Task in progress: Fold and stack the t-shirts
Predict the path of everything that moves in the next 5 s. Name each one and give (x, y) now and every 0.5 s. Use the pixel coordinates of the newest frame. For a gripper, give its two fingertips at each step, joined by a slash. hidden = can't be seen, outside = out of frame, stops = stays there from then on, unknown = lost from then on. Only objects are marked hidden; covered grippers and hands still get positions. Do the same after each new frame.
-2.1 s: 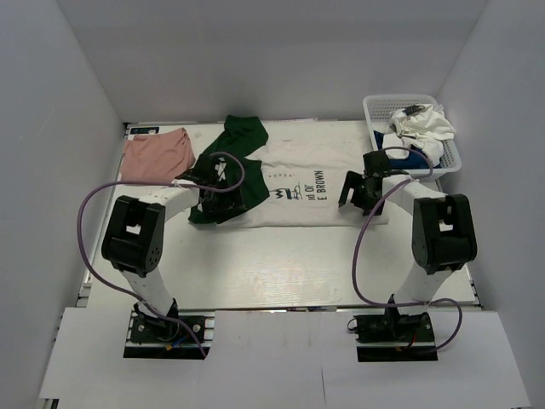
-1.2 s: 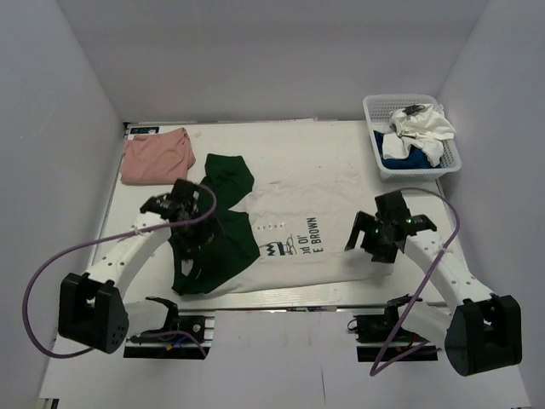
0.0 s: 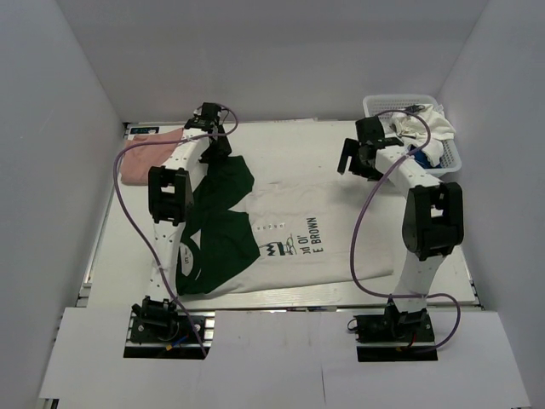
white and green t-shirt: (278, 231) (278, 231) (278, 231) (278, 231) (278, 233) (280, 240) (280, 246) (278, 250) (278, 251) (278, 251) (285, 231)
robot's left gripper: (208, 162)/(225, 156) (223, 156)/(223, 156) (223, 157)/(223, 157) (222, 148)/(222, 148) (211, 171)/(211, 171) (205, 216)/(205, 216) (201, 248)/(201, 248) (183, 282)/(206, 263) (190, 255)/(213, 237) (208, 249)/(229, 233) (219, 223)/(241, 210)
robot's right gripper: (344, 173)/(368, 179) (335, 156)/(357, 161) (340, 168)/(358, 171) (353, 175)/(353, 175) (360, 169)/(360, 169) (368, 180)/(368, 180) (375, 199)/(375, 199) (376, 230)/(389, 235) (353, 203)/(378, 211) (323, 223)/(345, 230) (325, 233)/(348, 238)

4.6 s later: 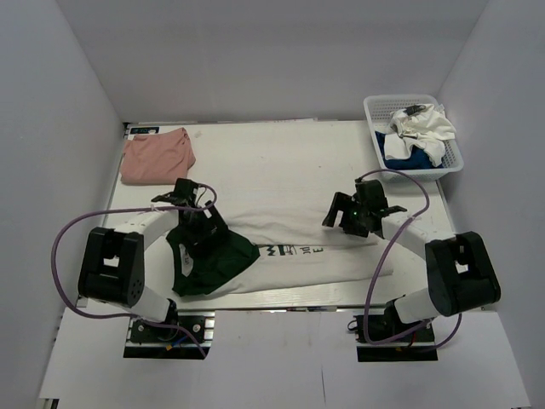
white and green t-shirt: (278, 251) (286, 227) (293, 209) (295, 206) (294, 204) (293, 203) (293, 203) (293, 203) (293, 204) (293, 210) (294, 201)
robot's left gripper: (208, 251)/(229, 235) (225, 210)/(246, 197) (281, 146)/(293, 135) (281, 131)/(292, 119) (273, 100)/(290, 91) (257, 197)/(276, 193) (255, 293)/(277, 292) (268, 287)/(274, 287) (273, 286)/(273, 286) (259, 295)/(259, 295) (275, 253)/(275, 253)
robot's right gripper: (324, 224)/(346, 231) (323, 240)/(346, 243) (283, 293)/(298, 279) (253, 289)/(263, 272) (272, 258)/(290, 246) (329, 256)/(355, 260) (335, 269)/(360, 275) (331, 271)/(351, 275) (338, 275)/(338, 275) (330, 298)/(330, 298) (323, 252)/(323, 252)

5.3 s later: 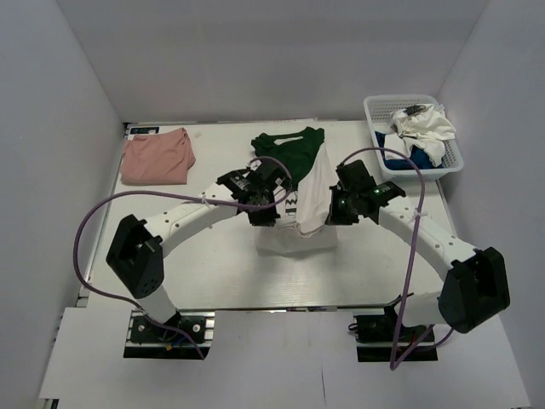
white and green t-shirt: (294, 191) (295, 183) (294, 181) (294, 181) (294, 181) (294, 180) (293, 177) (293, 177) (293, 178) (291, 186) (283, 223)
robot's left gripper: (271, 224)/(271, 224) (272, 183)/(272, 183) (264, 178)/(264, 178) (257, 175)/(278, 170) (231, 185)/(256, 178) (217, 219)/(243, 211) (220, 220)/(246, 213) (244, 224)/(261, 221) (260, 221)/(260, 221) (255, 228)/(255, 228) (244, 226)/(244, 226)
robot's right gripper: (328, 222)/(328, 222) (328, 187)/(328, 187) (324, 178)/(324, 178) (319, 173)/(333, 176) (302, 178)/(323, 181) (274, 191)/(295, 190) (283, 155)/(305, 156) (324, 205)/(348, 210) (327, 216)/(333, 218) (329, 219)/(329, 219) (335, 228)/(335, 228)

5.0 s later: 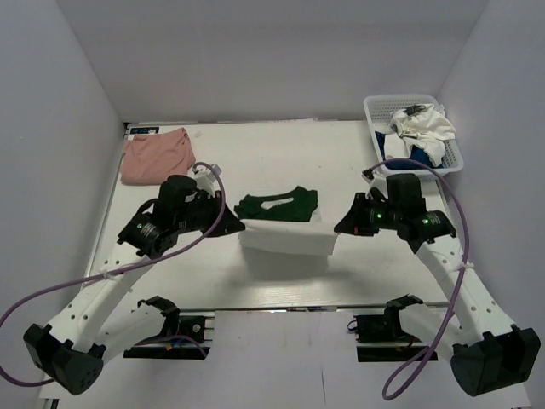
white and green t-shirt: (284, 223) (281, 217) (273, 210) (263, 198) (256, 194) stops
robot's left gripper: (244, 226)/(244, 226) (237, 200)/(237, 200) (225, 197)/(225, 197) (217, 189)/(217, 189) (193, 188)/(215, 174) (230, 182)/(251, 171) (230, 222)/(250, 210) (208, 208)/(231, 195) (217, 199)/(239, 186) (211, 209)/(232, 194) (207, 185)/(230, 171)
robot's right gripper: (335, 228)/(335, 228) (324, 185)/(324, 185) (305, 171)/(305, 171) (289, 158)/(289, 158) (279, 141)/(294, 143) (267, 158)/(278, 157) (266, 187)/(278, 194) (268, 171)/(285, 171) (248, 203)/(261, 203) (246, 208)/(260, 208) (252, 185)/(265, 180)

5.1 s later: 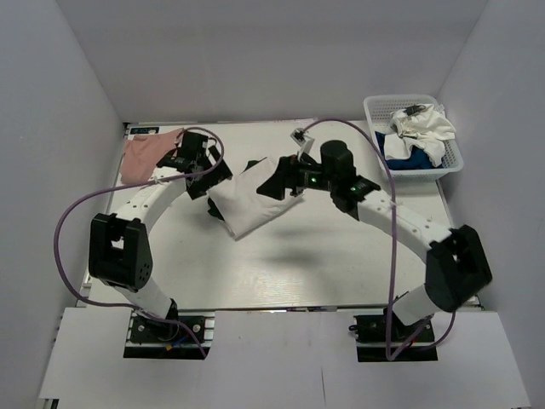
white and green t-shirt: (256, 198) (256, 198) (255, 190) (250, 170) (204, 153) (172, 131) (168, 139) (163, 149) (154, 151) stops
robot's left gripper: (206, 192)/(229, 178) (208, 223)/(229, 208) (227, 205)/(232, 202) (227, 155)/(231, 155) (189, 130)/(194, 132) (153, 109)/(158, 111) (151, 118)/(155, 119) (135, 132)/(139, 133) (115, 128)/(141, 131) (129, 128)/(155, 126) (226, 192)/(250, 191)
robot's right gripper: (257, 189)/(271, 183) (286, 202)/(305, 196) (297, 205)/(318, 200) (318, 203)/(343, 201) (325, 201)/(351, 199) (323, 200)/(350, 198) (321, 194)/(348, 193) (315, 185)/(342, 183) (307, 185)/(333, 183) (308, 187)/(335, 185) (323, 213)/(349, 213)

